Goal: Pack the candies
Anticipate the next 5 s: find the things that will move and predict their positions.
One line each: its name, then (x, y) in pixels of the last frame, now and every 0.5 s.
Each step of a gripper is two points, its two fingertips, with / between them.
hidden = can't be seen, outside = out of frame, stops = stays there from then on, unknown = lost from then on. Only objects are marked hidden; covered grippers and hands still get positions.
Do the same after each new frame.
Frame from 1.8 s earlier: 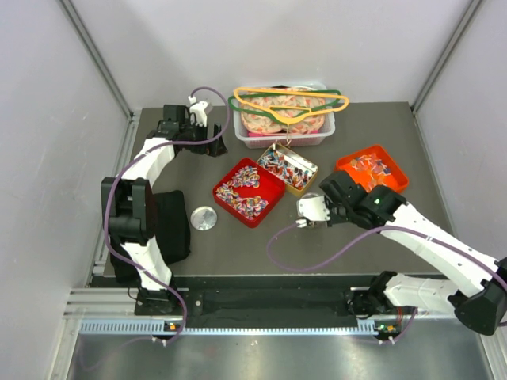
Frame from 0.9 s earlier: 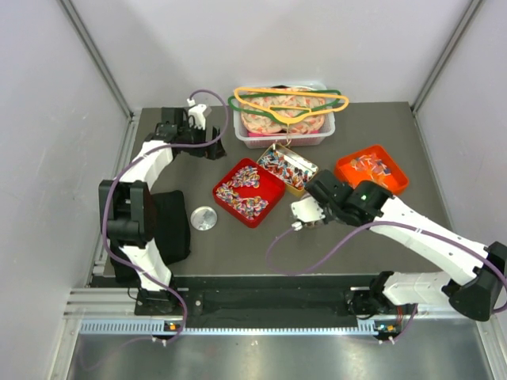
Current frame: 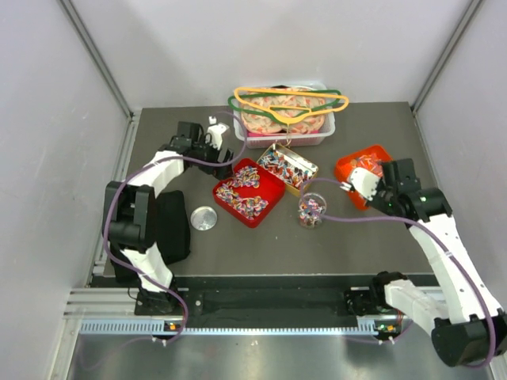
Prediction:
red candy tray: (249, 192) (249, 192) (249, 192) (249, 192) (244, 189) (237, 182) (227, 170) (225, 163) stops
robot's left gripper: (215, 165)/(232, 175) (214, 165)/(227, 173) (217, 167)/(229, 174) (223, 176)/(229, 179) (225, 172)/(227, 173) (218, 166)/(221, 168) (207, 156)/(209, 157) (205, 148)/(208, 150) (194, 145)/(211, 151) (188, 137)/(208, 143) (147, 143)/(171, 144)
robot's right gripper: (392, 204)/(393, 203) (409, 218)/(410, 217) (404, 230)/(405, 230) (402, 233)/(403, 232) (399, 238)/(400, 237) (408, 235)/(409, 234) (408, 233)/(409, 232) (401, 236)/(411, 231) (402, 227)/(424, 213) (372, 214)/(392, 189) (299, 204)/(301, 175)

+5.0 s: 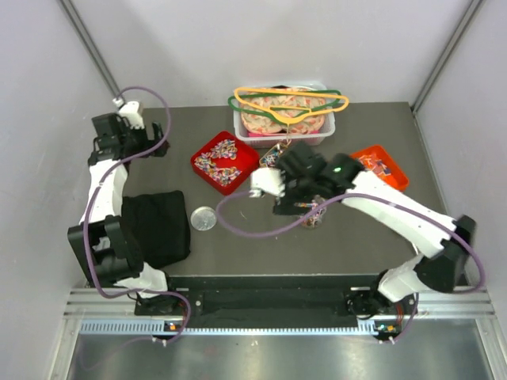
round silver jar lid: (204, 218) (204, 218) hidden hidden hidden hidden hidden (262, 203) (259, 201) (254, 197) (251, 195)
robot's left gripper: (143, 145)/(168, 145) (130, 172)/(152, 166) (130, 178)/(150, 169) (132, 178)/(152, 170) (134, 178)/(154, 170) (136, 177)/(155, 169) (143, 169)/(162, 164) (180, 157)/(198, 163) (210, 159)/(223, 173) (227, 178)/(225, 204) (239, 179)/(235, 204)
robot's right gripper: (294, 207)/(294, 179) (230, 202)/(228, 192) (216, 226)/(213, 217) (208, 235)/(204, 225) (208, 236)/(206, 231) (214, 235)/(214, 235) (231, 218)/(231, 218) (259, 204)/(259, 204) (250, 210)/(250, 210) (255, 199)/(255, 199) (254, 197)/(254, 197)

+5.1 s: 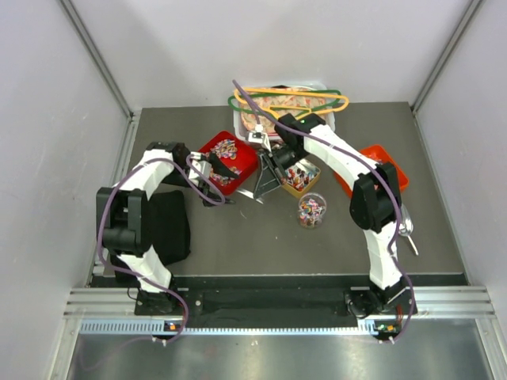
round silver jar lid: (250, 196) (250, 196) (250, 196) (251, 196) (252, 198) (253, 198) (255, 189) (257, 172) (259, 148) hidden hidden
robot's left gripper: (240, 179)/(235, 202) (245, 186)/(242, 201) (245, 189)/(243, 198) (246, 193)/(245, 197) (247, 196)/(246, 200) (248, 195)/(247, 198) (251, 185)/(250, 187) (255, 176)/(254, 177) (255, 144)/(255, 146) (266, 147)/(266, 148) (270, 149)/(270, 149)
robot's right gripper: (253, 198)/(253, 198) (252, 199)/(252, 199) (252, 199)/(252, 199) (254, 197)/(252, 195) (264, 192)/(264, 188) (281, 175)/(289, 162) (275, 185)/(282, 167) (277, 187)/(282, 164) (285, 182)/(288, 154) (283, 171)/(292, 141) (276, 174)/(287, 143)

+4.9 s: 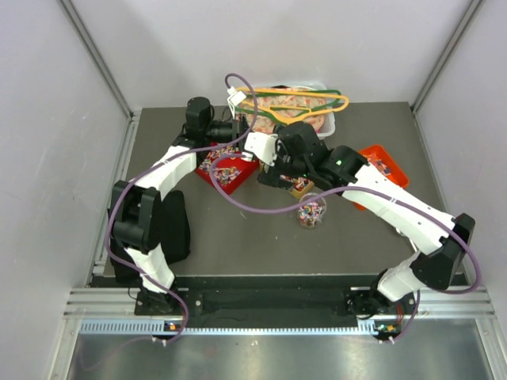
round silver jar lid: hidden hidden hidden hidden hidden hidden hidden (328, 173) (324, 189) (321, 195) (318, 201)
robot's left gripper: (270, 148)/(270, 148) (270, 150)/(270, 151) (273, 152)/(273, 152) (273, 152)/(273, 153) (266, 141)/(266, 144) (260, 162)/(269, 174) (272, 197)/(282, 218) (282, 202)/(291, 224) (292, 203)/(300, 224) (299, 212)/(306, 235) (303, 211)/(311, 233)
robot's right gripper: (277, 175)/(288, 144) (275, 170)/(286, 140) (274, 168)/(285, 139) (274, 167)/(284, 141) (283, 164)/(294, 138) (329, 146)/(350, 123) (337, 167)/(357, 148) (328, 184)/(344, 168) (321, 201)/(336, 185) (317, 205)/(330, 190) (316, 211)/(329, 196)

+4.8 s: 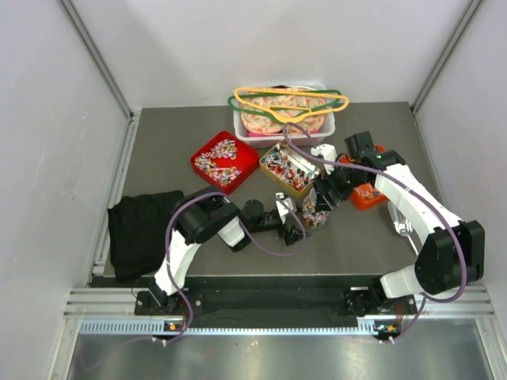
round silver jar lid: (319, 199) (316, 205) (313, 209) (311, 210) (310, 210) (310, 209) (310, 209) (310, 209) (309, 212) stops
robot's left gripper: (303, 211)/(310, 233) (305, 210)/(312, 232) (306, 208)/(314, 230) (306, 206)/(315, 229) stops
robot's right gripper: (317, 209)/(330, 194) (313, 215)/(326, 200) (310, 216)/(322, 199) (307, 216)/(319, 199) (305, 215)/(318, 199) (304, 215)/(317, 198) (303, 214)/(316, 198) (303, 215)/(316, 198) (304, 218)/(318, 199) stops

